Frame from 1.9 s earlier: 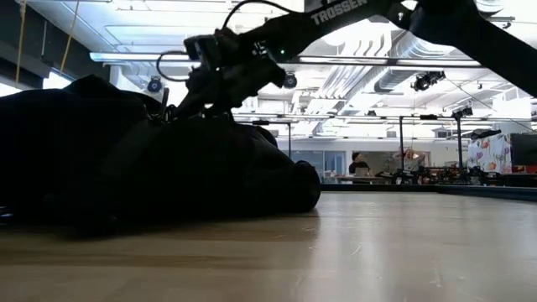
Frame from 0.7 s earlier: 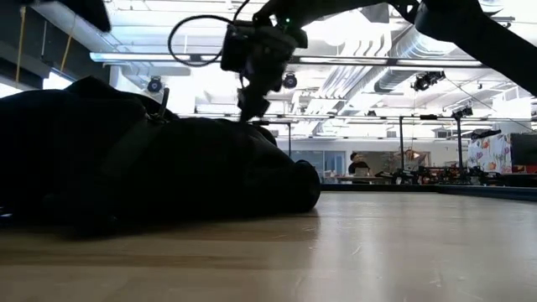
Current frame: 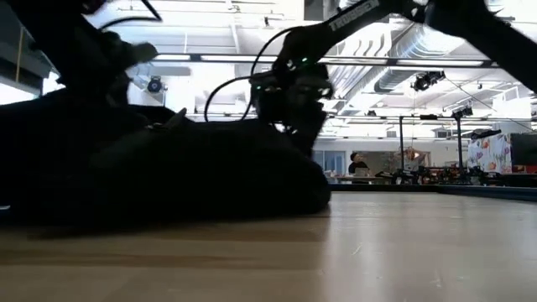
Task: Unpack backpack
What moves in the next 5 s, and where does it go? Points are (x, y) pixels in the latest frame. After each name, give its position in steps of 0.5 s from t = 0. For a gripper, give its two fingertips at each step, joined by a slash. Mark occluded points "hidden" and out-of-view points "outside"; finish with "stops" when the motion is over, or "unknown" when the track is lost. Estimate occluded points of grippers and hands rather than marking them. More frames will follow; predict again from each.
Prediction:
black backpack: (156, 164) (180, 166) (200, 168) (200, 168) (200, 168) (200, 164) (200, 154) (200, 145) (204, 146) (208, 151) (187, 156)
robot's left gripper: (134, 136)/(134, 136) (217, 111)/(217, 111) (176, 12)/(176, 12) outside outside (24, 38)/(24, 38) (87, 43)/(86, 24) outside (136, 50)/(146, 22) (164, 138)/(182, 136) (65, 125)/(65, 125)
robot's right gripper: (304, 157)/(299, 169) (356, 144)/(353, 155) (275, 3)/(269, 25) (196, 30)/(190, 48) (176, 109)/(174, 114) (162, 119)/(162, 119) (167, 55)/(167, 55) (178, 12)/(178, 12) (185, 24)/(185, 24) (190, 32)/(190, 32) (233, 113)/(233, 113)

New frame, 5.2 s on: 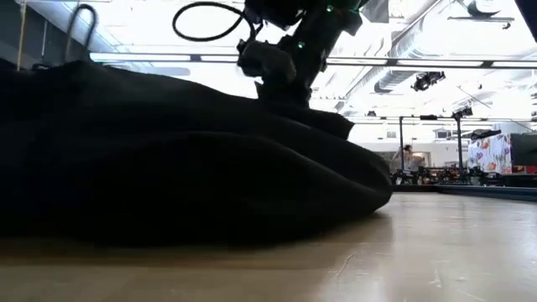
black backpack: (164, 159) (151, 151) (148, 146) (148, 146) (148, 146) (148, 146) (146, 149) (146, 151) (146, 153) (147, 150) (147, 147)
robot's right gripper: (253, 142)/(253, 142) (170, 14)/(170, 20) outside/(113, 14) outside/(58, 16) outside (80, 26)/(99, 72) (17, 27)/(59, 105) (25, 74)/(41, 94) (95, 110)/(95, 110) (82, 88)/(89, 98) (80, 80)/(81, 89)

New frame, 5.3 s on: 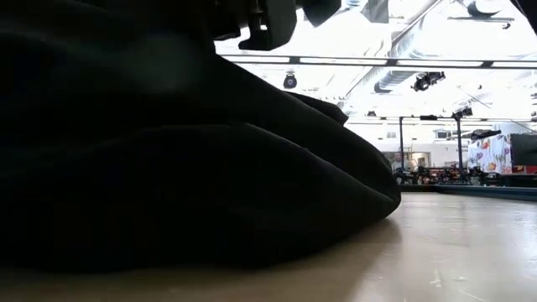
black backpack: (148, 144) (149, 161) (145, 168) (135, 161) (129, 159) stops
robot's right gripper: (37, 36)/(31, 37) (29, 100)/(25, 93) (82, 142)/(81, 141) (137, 86)/(137, 86) outside outside outside outside outside outside outside

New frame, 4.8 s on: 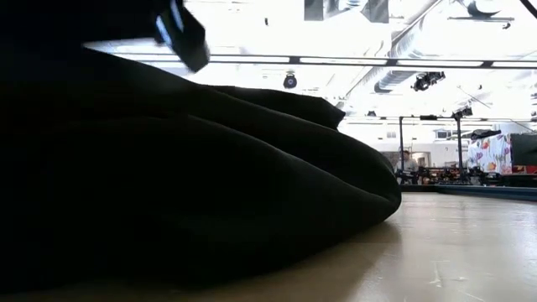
black backpack: (131, 161) (128, 154) (128, 157) (128, 157) (129, 158) (130, 160) (130, 162) (125, 162) (115, 152) (105, 141) (124, 123)
robot's right gripper: outside outside outside outside outside (76, 74)/(76, 75) (90, 84)/(90, 85) (110, 102)/(110, 102) (163, 129)/(163, 129) (213, 58)/(213, 58) (278, 112)/(278, 112)

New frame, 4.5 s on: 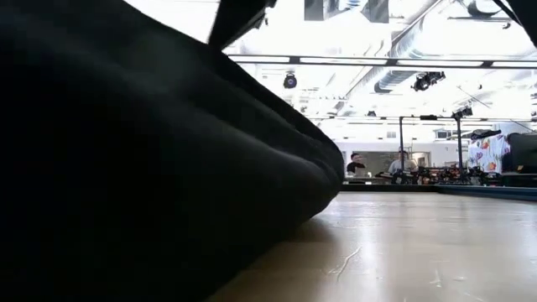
black backpack: (105, 141) (124, 123) (144, 106) (164, 88) (174, 80) (176, 77) (166, 79) (151, 95) (135, 115) (137, 132) (211, 144)
robot's left gripper: outside outside outside outside outside outside outside outside outside outside (45, 76)/(51, 79)
robot's right gripper: (213, 58)/(213, 58) (278, 112)/(278, 112) (296, 144)/(296, 144) (284, 101)/(287, 101) outside/(286, 10) outside (369, 28)/(362, 35) (334, 108)/(326, 114) (267, 121)/(278, 136) (310, 181)/(311, 182) (458, 180)/(458, 180)

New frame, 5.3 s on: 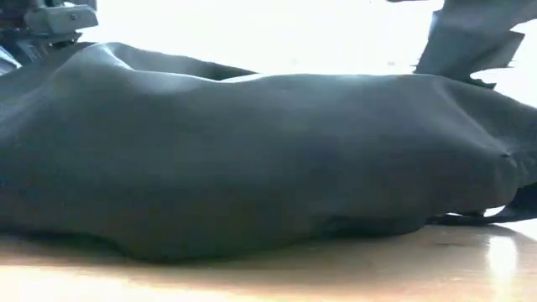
black backpack: (256, 151) (256, 151) (256, 151) (254, 130) (253, 109) (258, 88) (258, 67) (228, 44) (218, 42) (253, 70) (193, 84)
robot's left gripper: (59, 89)/(72, 92) (34, 52)/(43, 46) (6, 59)/(13, 42) outside (96, 78)/(96, 78) outside outside outside outside outside outside
robot's right gripper: (408, 89)/(408, 89) outside outside outside/(497, 192) (468, 11)/(463, 18) outside outside outside outside outside outside

